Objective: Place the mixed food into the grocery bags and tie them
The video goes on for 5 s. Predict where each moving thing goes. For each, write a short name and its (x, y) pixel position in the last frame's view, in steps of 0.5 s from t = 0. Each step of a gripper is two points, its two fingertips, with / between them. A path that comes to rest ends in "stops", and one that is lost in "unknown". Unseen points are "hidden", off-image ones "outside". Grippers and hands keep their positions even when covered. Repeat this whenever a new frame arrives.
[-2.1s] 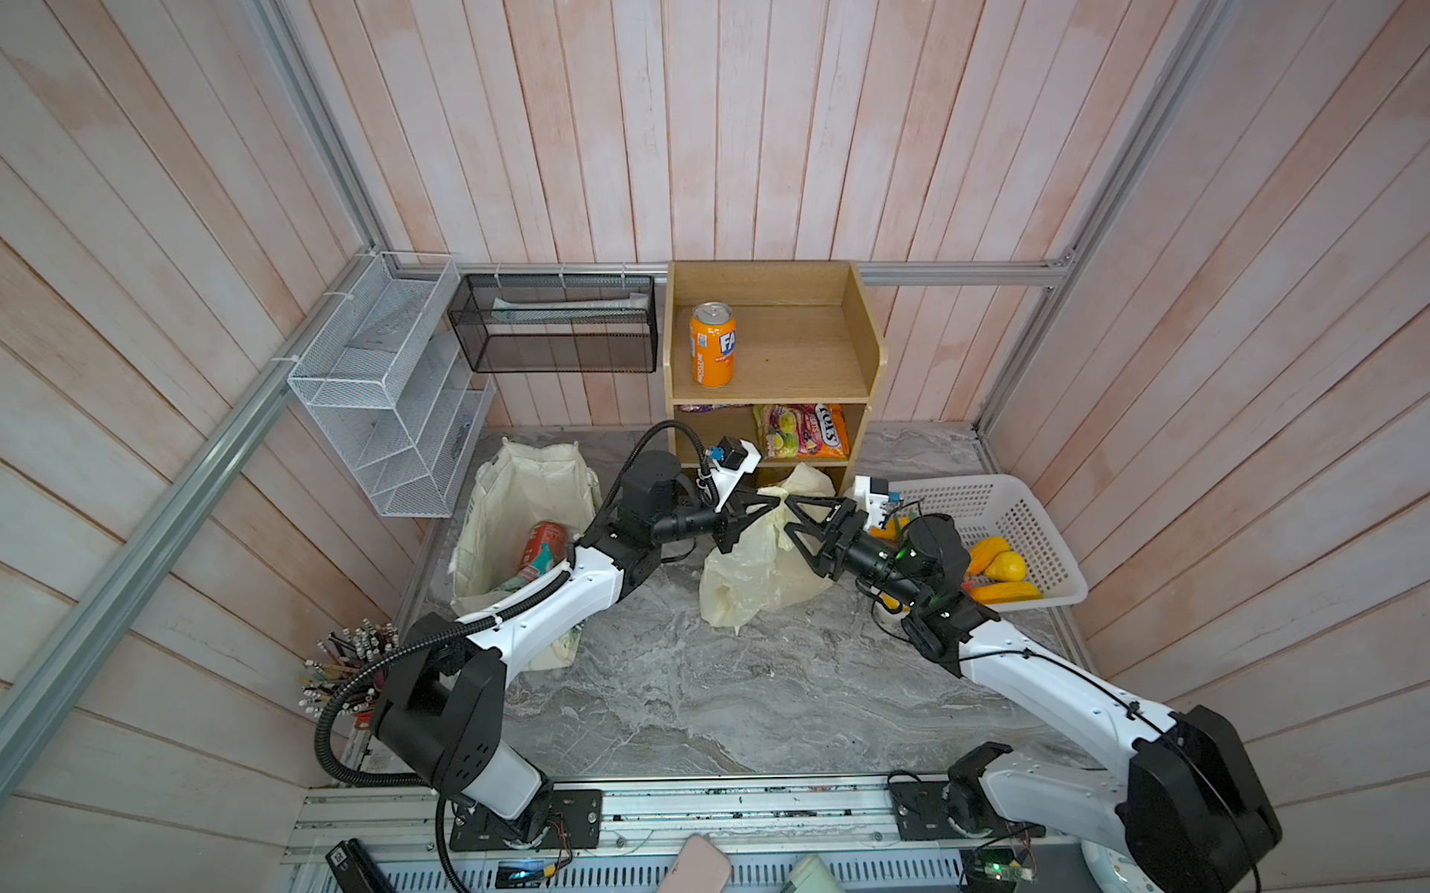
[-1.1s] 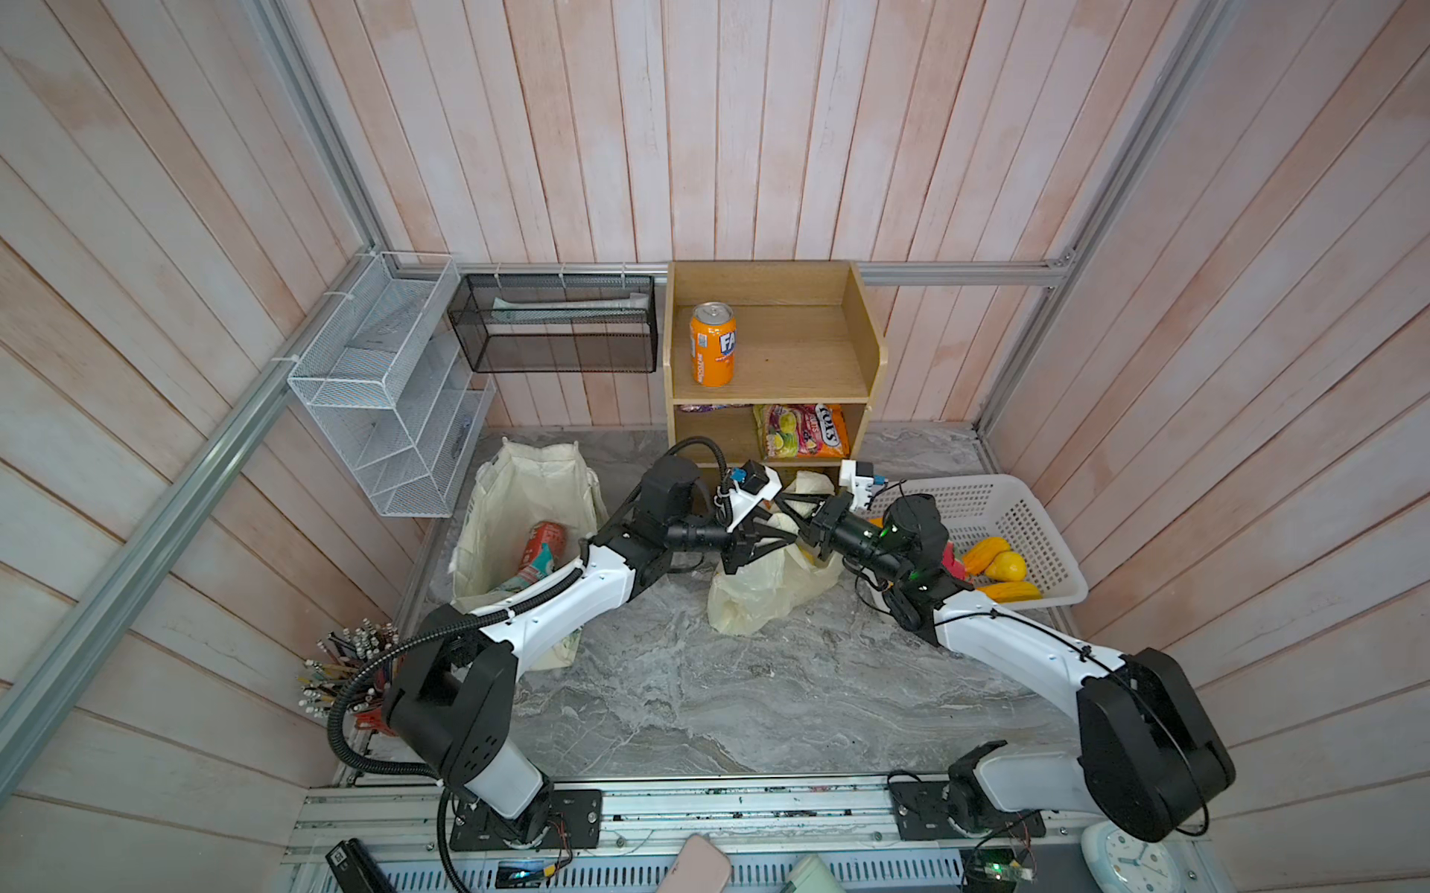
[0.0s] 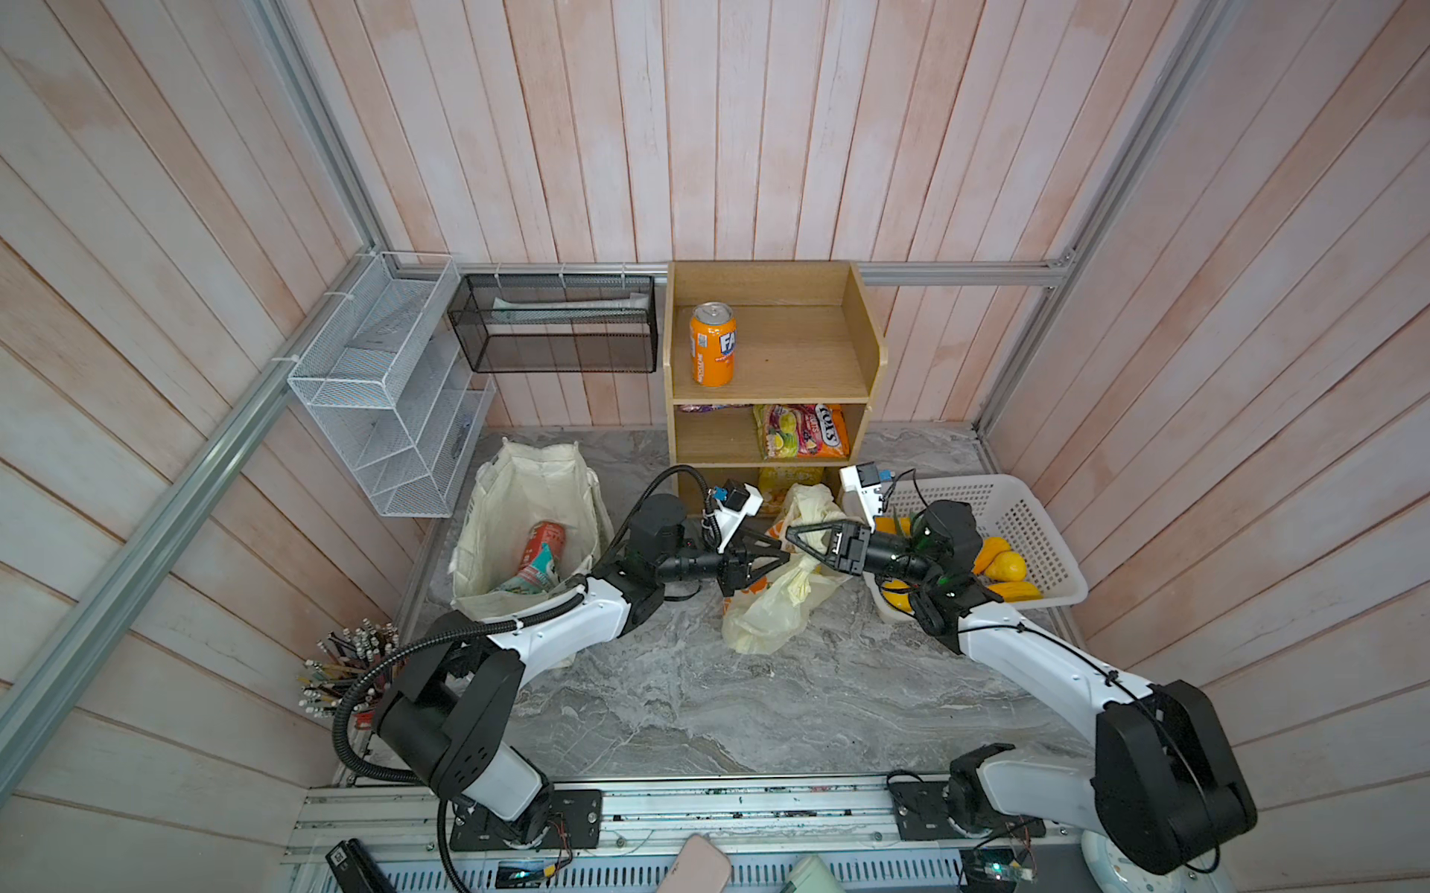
robot's left gripper: (781, 545)/(788, 556) (778, 548)/(785, 560) (789, 542)/(799, 562) (806, 527)/(820, 550) (819, 539)/(820, 539) (815, 534)/(815, 534) (812, 534)/(812, 534) (811, 532)/(811, 532) (815, 538)/(815, 538) (809, 537)/(818, 552) (766, 513)/(782, 531)
robot's right gripper: (788, 533)/(788, 531) (802, 530)/(804, 529) (806, 521)/(810, 526) (809, 512)/(812, 522) (812, 508)/(813, 520) (827, 507)/(834, 521) (828, 518)/(837, 535) (813, 524)/(822, 541) (807, 507)/(813, 522) stops

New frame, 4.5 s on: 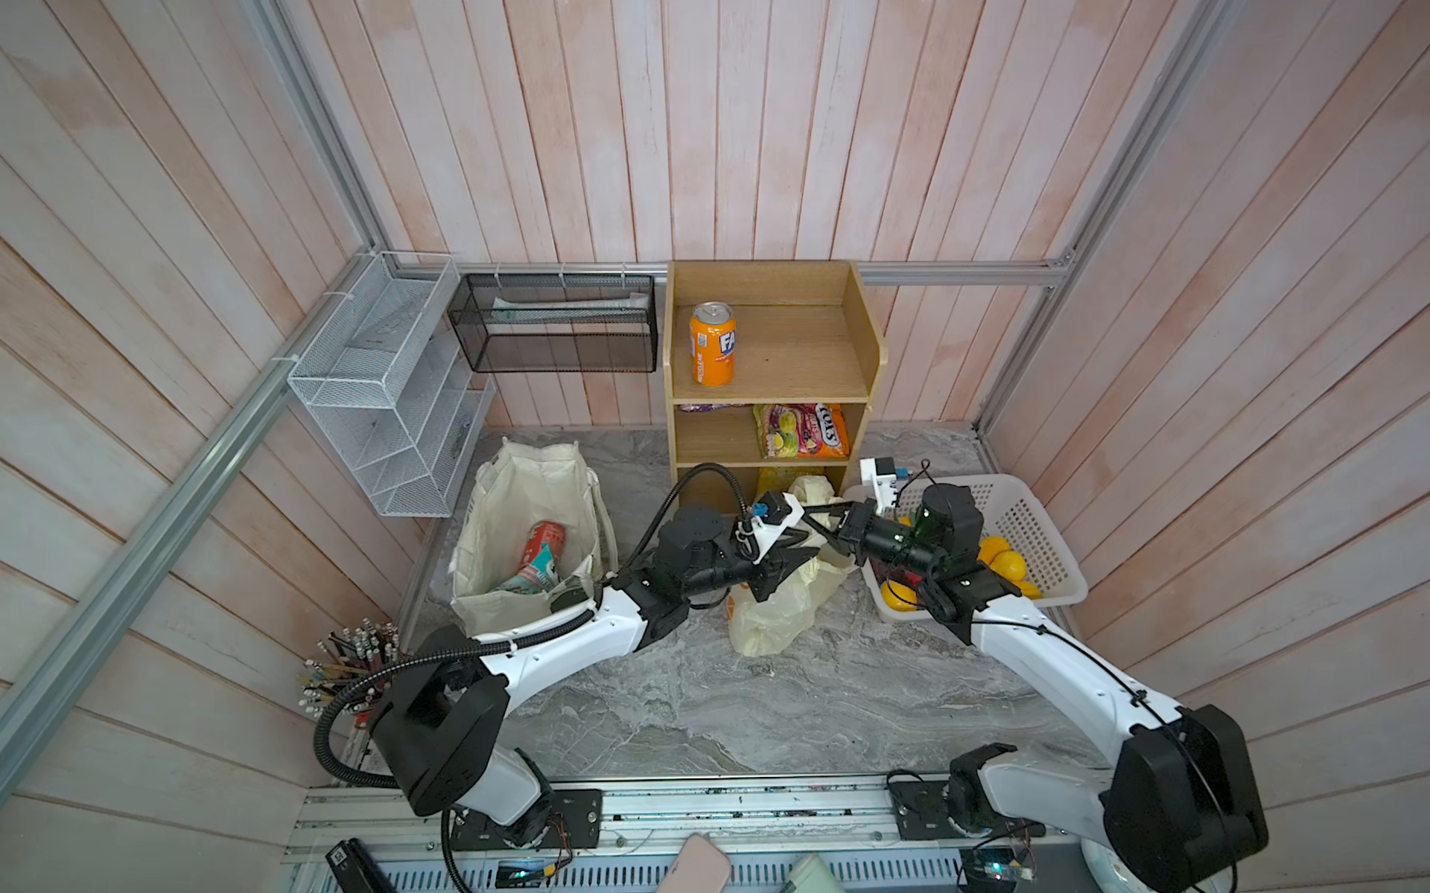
robot's left gripper: (809, 537)/(818, 552) (766, 513)/(782, 531) (786, 521)/(798, 533) (797, 515)/(809, 527) (767, 508)/(777, 523) (793, 527)/(800, 541) (798, 517)/(805, 528) (795, 517)/(803, 527) (805, 530)/(805, 530) (793, 517)/(793, 517) (785, 513)/(785, 513)
robot's right gripper: (801, 511)/(802, 512) (809, 517)/(809, 517) (809, 523)/(809, 523) (801, 530)/(801, 530) (810, 529)/(810, 529) (810, 529)/(810, 529) (810, 530)/(810, 530) (810, 530)/(810, 530) (810, 530)/(810, 530) (816, 533)/(816, 531) (826, 551)/(827, 549)

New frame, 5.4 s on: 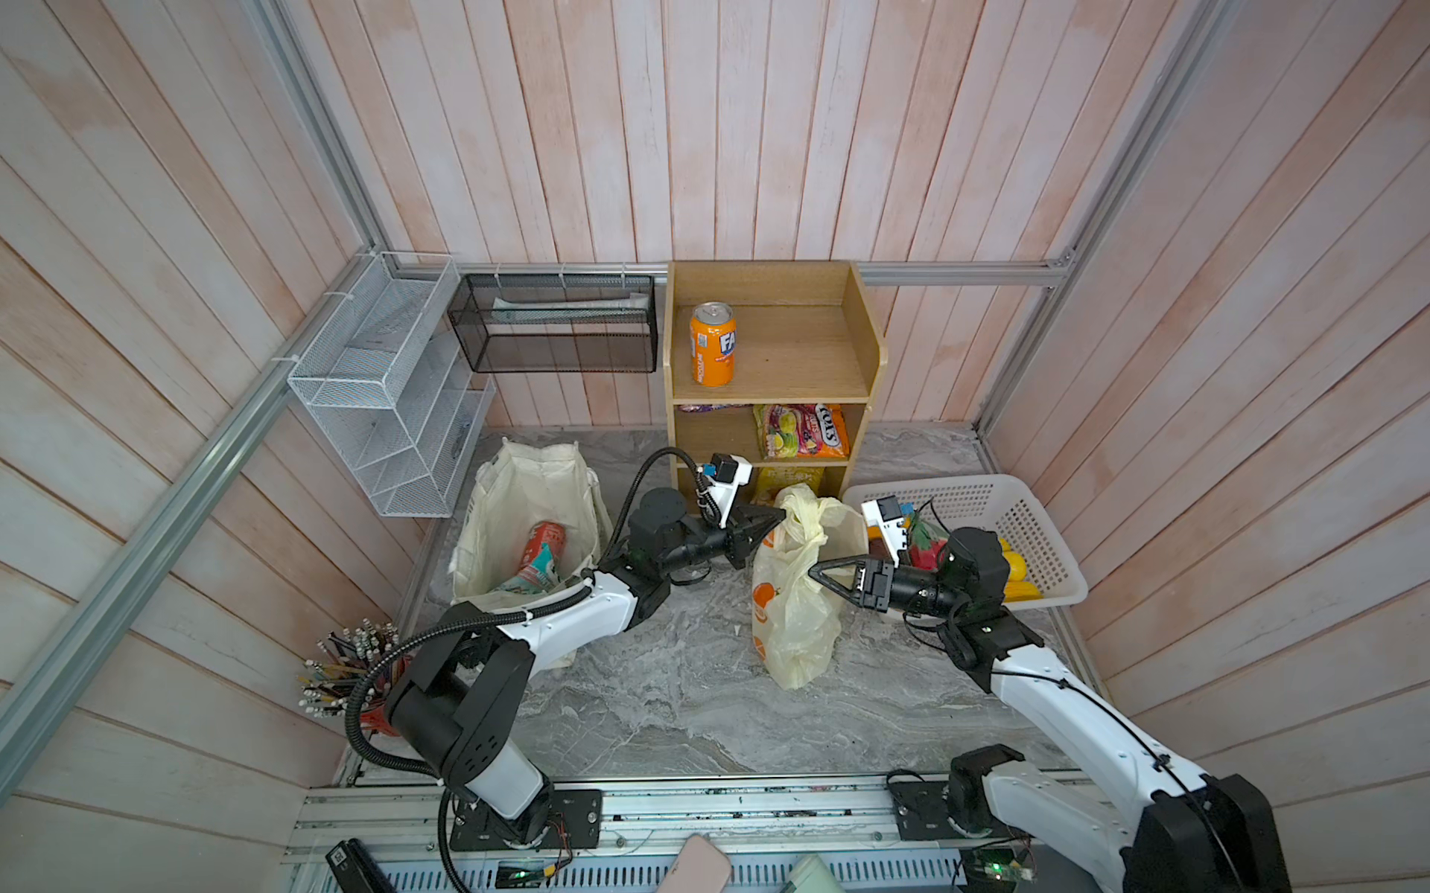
robot's left gripper: (784, 514)/(784, 514) (758, 501)/(758, 501) (732, 519)/(732, 519) (701, 520)/(701, 520) (712, 516)/(745, 533) (717, 521)/(745, 524) (728, 540)/(754, 540) (724, 542)/(745, 541) (738, 547)/(739, 547) (730, 522)/(730, 522) (720, 551)/(720, 551)
robot's right gripper: (811, 569)/(812, 568) (854, 539)/(855, 539) (903, 534)/(903, 534) (932, 560)/(932, 561) (903, 548)/(903, 548) (885, 539)/(891, 552) (877, 541)/(880, 548) (878, 543)/(879, 544) (878, 543)/(879, 543) (898, 535)/(898, 535) (911, 563)/(911, 564)

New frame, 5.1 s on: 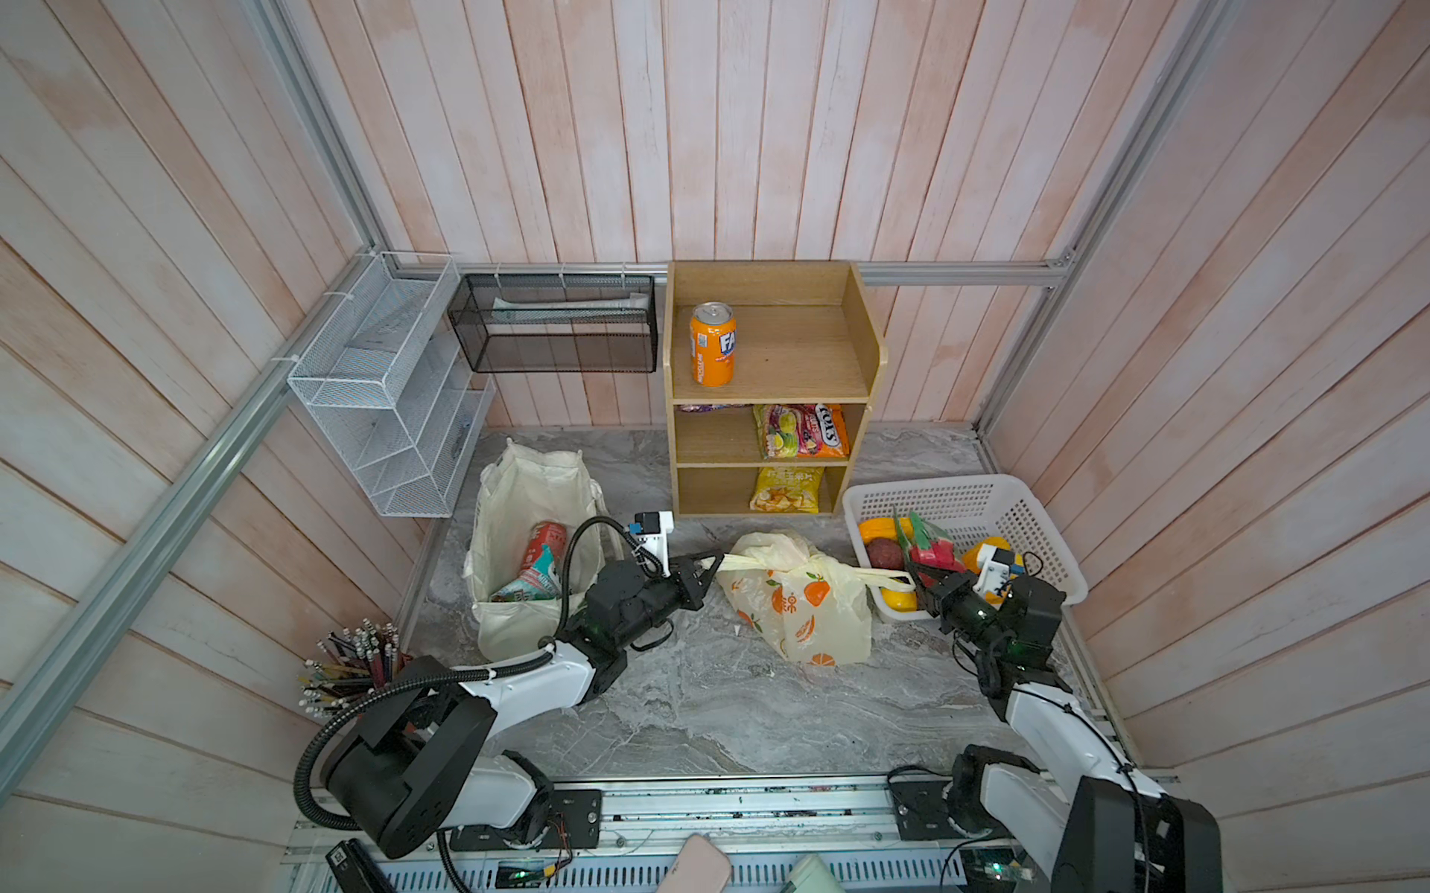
yellow plastic bag with orange print: (800, 596) (796, 587) (775, 567) (780, 576) (786, 581) (784, 585) (788, 581) (791, 578) (791, 577) (784, 578) (782, 561)
robot's left gripper: (719, 553)/(719, 553) (719, 536)/(719, 536) (770, 509)/(770, 509) (787, 535)/(787, 536) (759, 518)/(796, 534) (718, 490)/(756, 505) (740, 471)/(740, 471) (673, 452)/(681, 453) (667, 456)/(678, 457) (655, 456)/(683, 459) (596, 478)/(647, 479)
robot's right gripper: (912, 565)/(913, 566) (907, 549)/(907, 549) (826, 491)/(826, 492) (783, 490)/(784, 490) (798, 501)/(799, 502) (821, 505)/(821, 505) (831, 478)/(855, 481) (772, 522)/(818, 502) (780, 554)/(822, 529) (790, 555)/(799, 549) (797, 531)/(798, 531)

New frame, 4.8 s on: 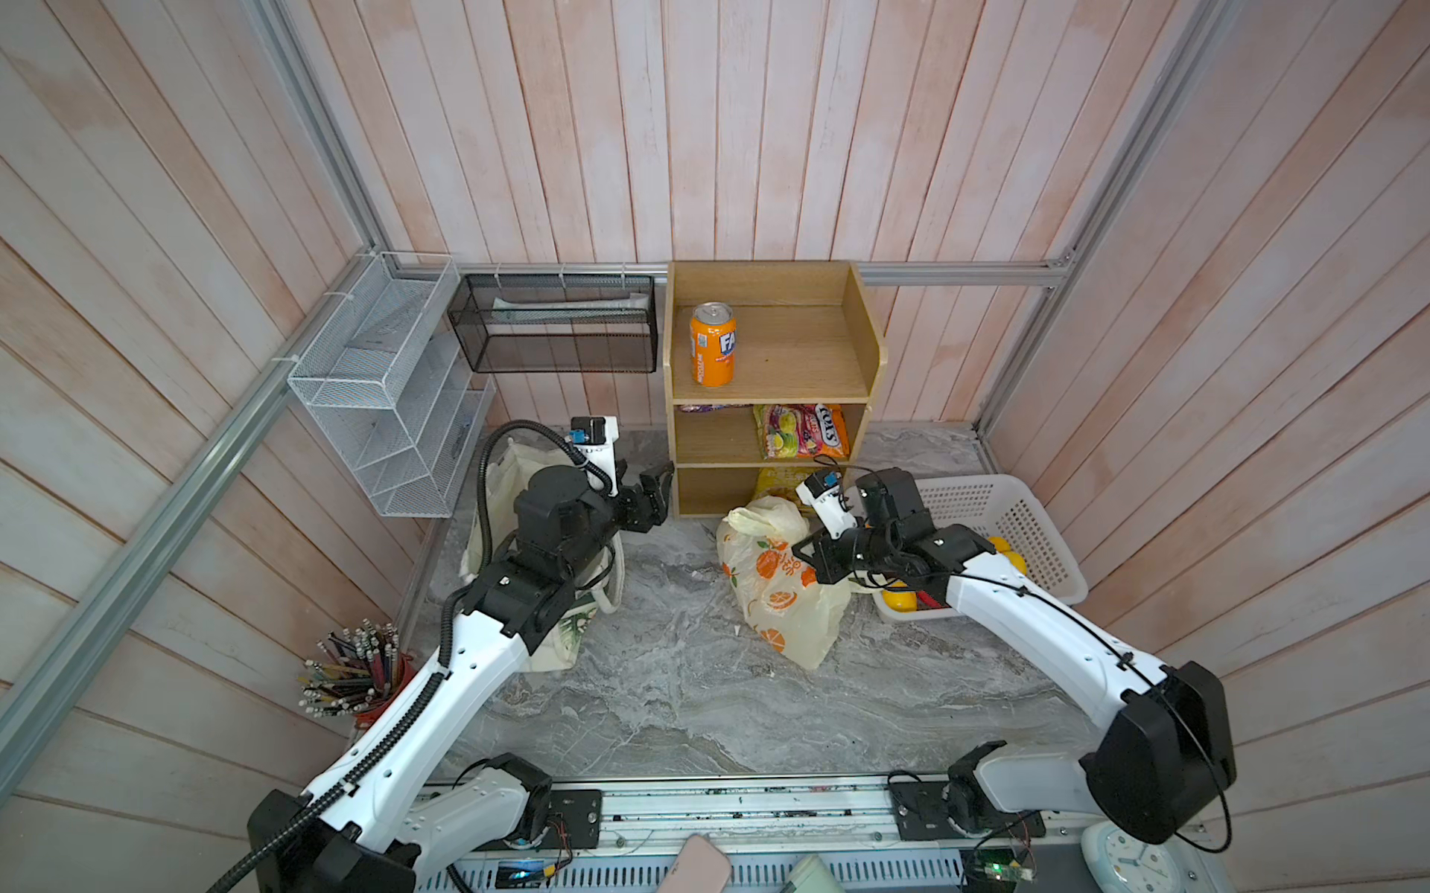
yellow plastic bag with orange print: (784, 578) (777, 536) (782, 522) (807, 497) (843, 480) (829, 462) (794, 496) (763, 528) (742, 551) (726, 559) (714, 566)
cream canvas tote bag: (539, 551) (541, 554) (552, 558) (630, 579) (718, 605) (712, 594) stops
red soda can: hidden hidden hidden hidden (718, 586) (712, 581) (707, 582) (696, 584) (684, 585) hidden hidden
robot's left gripper: (627, 463)/(671, 466) (574, 508)/(625, 510) (628, 532)/(628, 532) (704, 533)/(704, 533) (741, 502)/(773, 503) (680, 489)/(727, 500) (676, 526)/(703, 533) (670, 525)/(670, 525) stops
robot's right gripper: (794, 550)/(795, 550) (799, 511)/(800, 510) (806, 496)/(807, 495) (832, 469)/(833, 469) (866, 452)/(867, 452) (857, 425)/(858, 425) (812, 461)/(812, 462) (795, 486)/(796, 487) (768, 503)/(769, 504) (770, 523)/(771, 524) (771, 541)/(772, 542)

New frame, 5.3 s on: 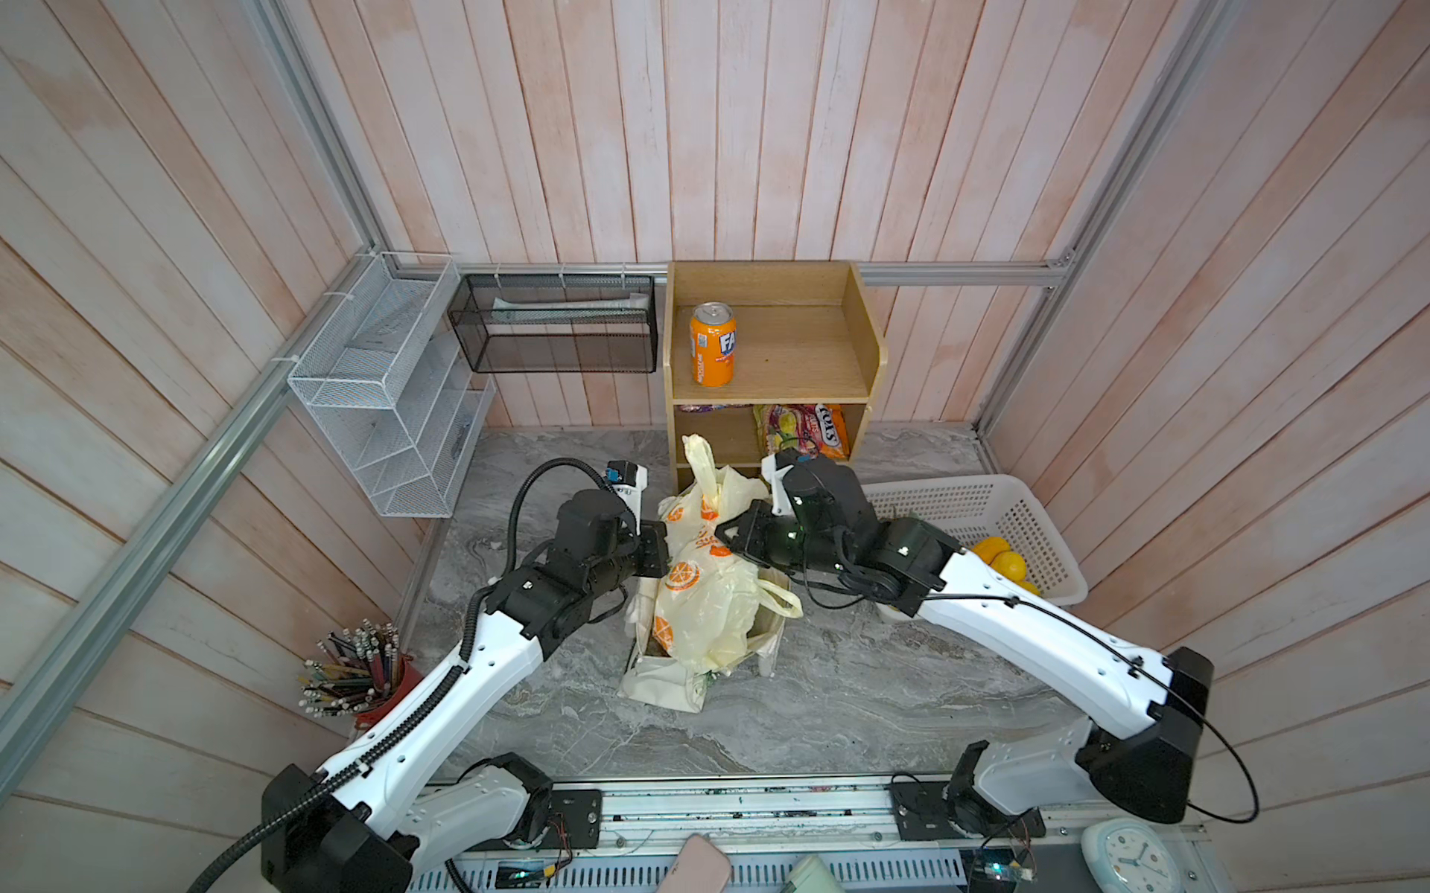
cream canvas tote bag: (702, 592) (703, 592) (705, 590) (707, 589) (708, 589) (708, 588) (723, 572) stops
robot's left gripper: (668, 528)/(668, 528) (670, 528)/(670, 528) (670, 529)/(671, 529) (671, 528)/(671, 528) (669, 526)/(670, 526) (670, 526)/(670, 526) (706, 516)/(707, 516) (699, 510)/(728, 511) (610, 474)/(665, 471) (517, 526)/(577, 516) (522, 555)/(578, 546)
robot's right gripper: (718, 531)/(719, 531) (695, 550)/(696, 550) (689, 577)/(691, 577) (664, 551)/(697, 552) (728, 527)/(764, 527) (773, 566)/(791, 567) (745, 501)/(746, 501) (753, 516)/(780, 521) (849, 472)/(894, 487) (929, 517)/(988, 541) (935, 538)/(994, 557)

